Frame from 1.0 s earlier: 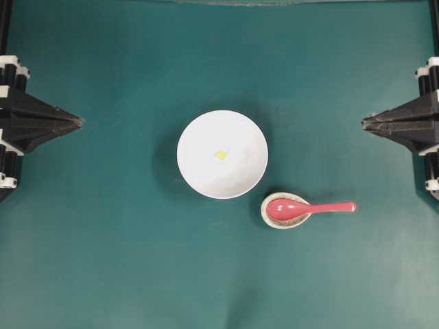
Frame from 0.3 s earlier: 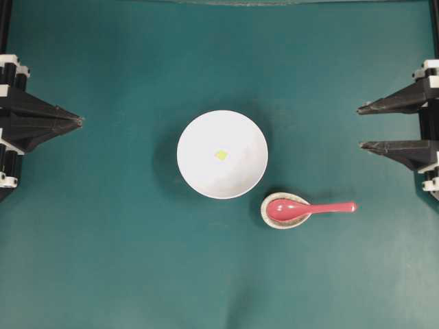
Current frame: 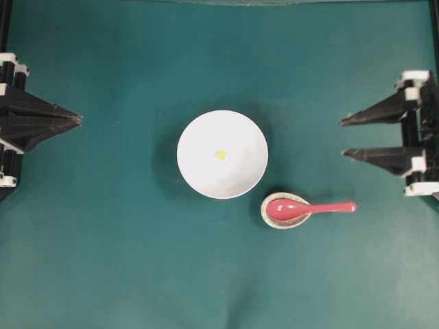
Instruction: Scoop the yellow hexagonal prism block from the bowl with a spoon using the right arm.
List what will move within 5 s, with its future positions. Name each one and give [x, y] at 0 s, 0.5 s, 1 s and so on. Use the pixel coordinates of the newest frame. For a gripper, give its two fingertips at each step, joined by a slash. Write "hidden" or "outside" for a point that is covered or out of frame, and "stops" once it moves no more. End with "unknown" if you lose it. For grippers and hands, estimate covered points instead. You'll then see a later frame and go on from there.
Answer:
red spoon: [307, 209] [307, 209] [307, 209] [307, 209] [307, 209] [306, 209] [306, 210] [303, 205] [289, 179] [275, 154] [260, 146]
robot's right gripper: [349, 165]/[345, 114] [342, 194]/[335, 149] [328, 215]/[321, 175] [320, 225]/[316, 186] [322, 225]/[318, 187] [323, 226]/[318, 188] [322, 219]/[319, 196] [324, 220]/[320, 195] [312, 194]/[311, 169] [292, 154]/[293, 130] [272, 155]/[274, 132]

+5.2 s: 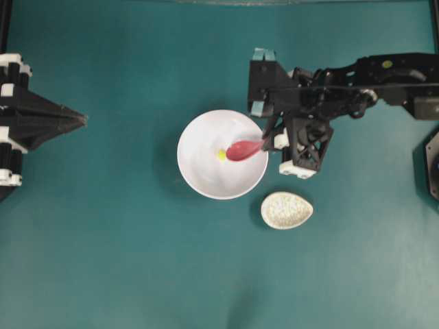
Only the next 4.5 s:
red spoon: [254, 147] [253, 151] [242, 150] [229, 148] [217, 147] [213, 141] [215, 134] [229, 129] [246, 123] [257, 120]
yellow hexagonal block: [221, 155] [221, 155] [210, 153] [199, 151] [187, 149] [189, 143] [186, 133] [199, 127] [218, 122] [230, 119]
robot's right gripper: [267, 155]/[268, 132] [265, 160]/[266, 137] [247, 156]/[249, 133] [234, 158]/[235, 135] [227, 155]/[228, 131] [225, 150]/[226, 127] [227, 146]/[229, 121] [251, 140]/[252, 111] [276, 136]/[277, 105] [277, 139]/[277, 108]

